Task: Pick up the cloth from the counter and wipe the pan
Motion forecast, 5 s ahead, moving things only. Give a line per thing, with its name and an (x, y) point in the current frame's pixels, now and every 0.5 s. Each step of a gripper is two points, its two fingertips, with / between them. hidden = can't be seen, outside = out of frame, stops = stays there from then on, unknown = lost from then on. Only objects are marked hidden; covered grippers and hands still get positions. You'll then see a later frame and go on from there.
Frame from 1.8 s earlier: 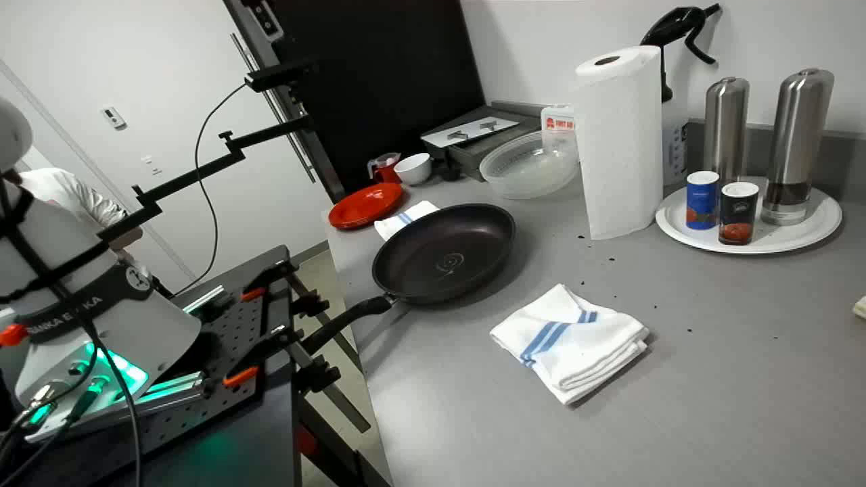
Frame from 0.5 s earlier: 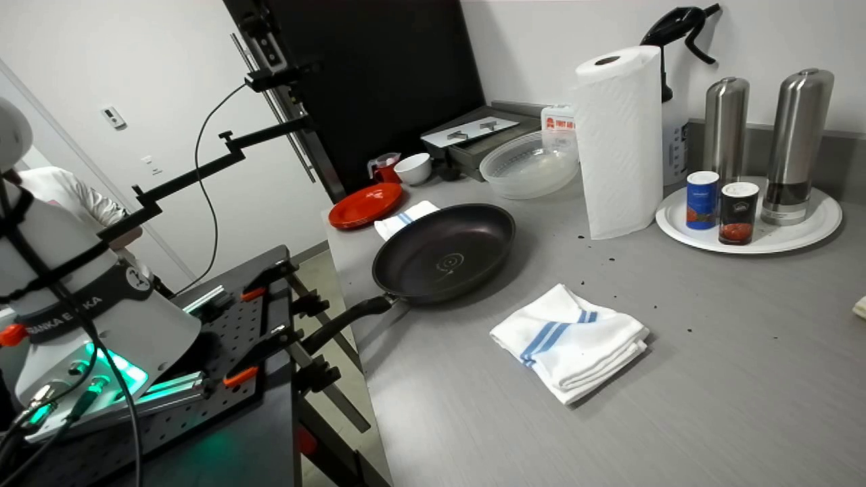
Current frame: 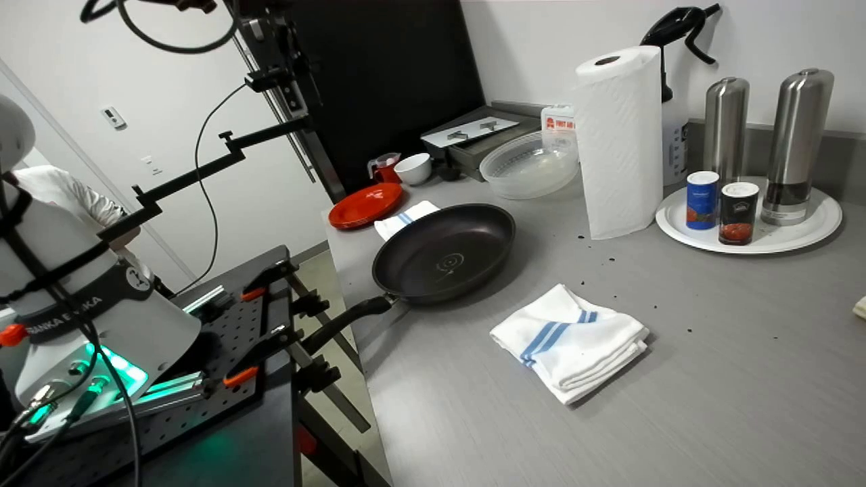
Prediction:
gripper: (304, 114)/(317, 103) (355, 162)/(375, 141) (427, 181)/(452, 154) (494, 222)/(520, 188) (518, 278)/(545, 240) (513, 299)/(537, 260) (507, 323)/(528, 281) (518, 333)/(537, 292) (540, 342)/(556, 300) (547, 359)/(564, 316) (546, 364)/(561, 326)

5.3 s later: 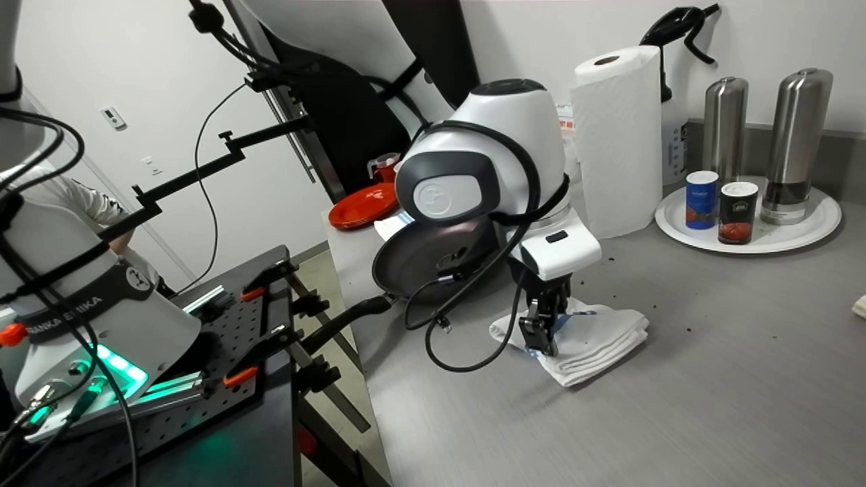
white cloth with blue stripes: (572, 340) (574, 339) (572, 338) (560, 318) (552, 310) (552, 290) (555, 229) (534, 188) (465, 184) (427, 200) (421, 218)
gripper: (551, 356)/(560, 331) (557, 343)/(559, 336) (555, 342)/(558, 334) (542, 318)/(545, 310) (537, 311)/(538, 306) (538, 306)/(540, 301) (562, 250)/(563, 245) (521, 180)/(522, 175) (454, 181)/(454, 177) (414, 206)/(415, 203) (412, 222)/(413, 218)

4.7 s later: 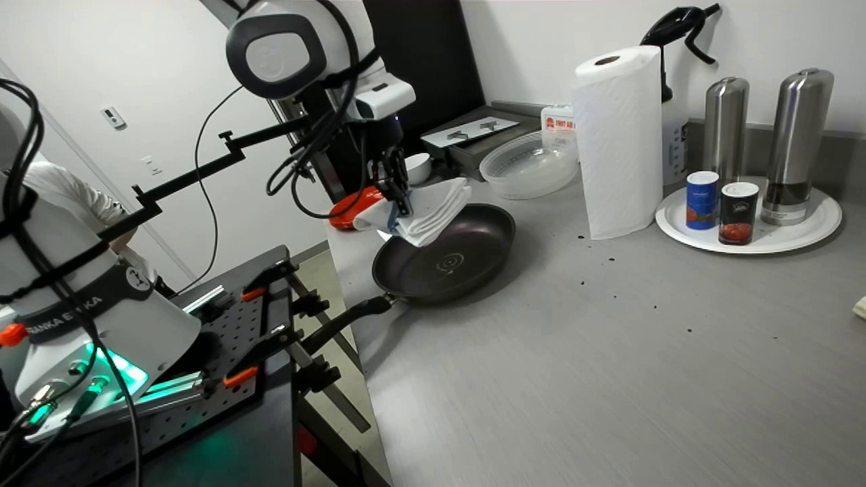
white cloth with blue stripes: (415, 211) (426, 224) (437, 237) (445, 252) (447, 265) (449, 266) (461, 266) (477, 261) (475, 264) (472, 268) (462, 271)
gripper: (409, 214)/(410, 210) (419, 230)/(419, 226) (434, 244)/(434, 241) (440, 257)/(440, 254) (441, 270)/(441, 267) (445, 273)/(446, 270) (463, 280)/(463, 277) (481, 273)/(482, 270) (482, 275)/(482, 272) (473, 284)/(474, 281) (462, 286)/(462, 283)

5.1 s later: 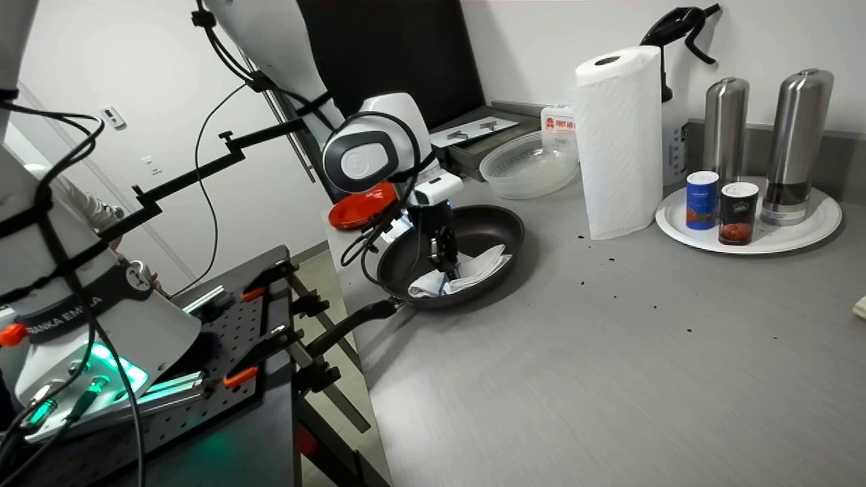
white cloth with blue stripes: (459, 272) (443, 266) (426, 258) (425, 253) (429, 239) (446, 215) (484, 193) (525, 191) (539, 232) (536, 287) (537, 312)
gripper: (458, 283)/(459, 280) (437, 272)/(438, 269) (420, 264)/(420, 261) (416, 259)/(418, 256) (422, 241)/(423, 238) (441, 218)/(442, 214) (479, 189)/(480, 186) (513, 187)/(515, 183) (525, 232)/(528, 227) (514, 288)/(518, 283) (517, 314)/(521, 309)

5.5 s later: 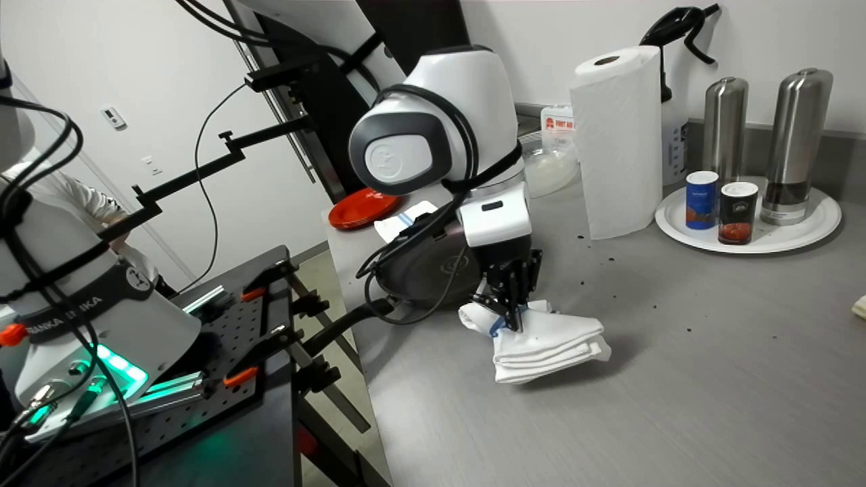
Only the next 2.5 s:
gripper: (518, 329)/(523, 324) (513, 334)/(524, 323) (491, 321)/(519, 292) (461, 275)/(484, 241) (422, 230)/(432, 201) (423, 234)/(433, 205)

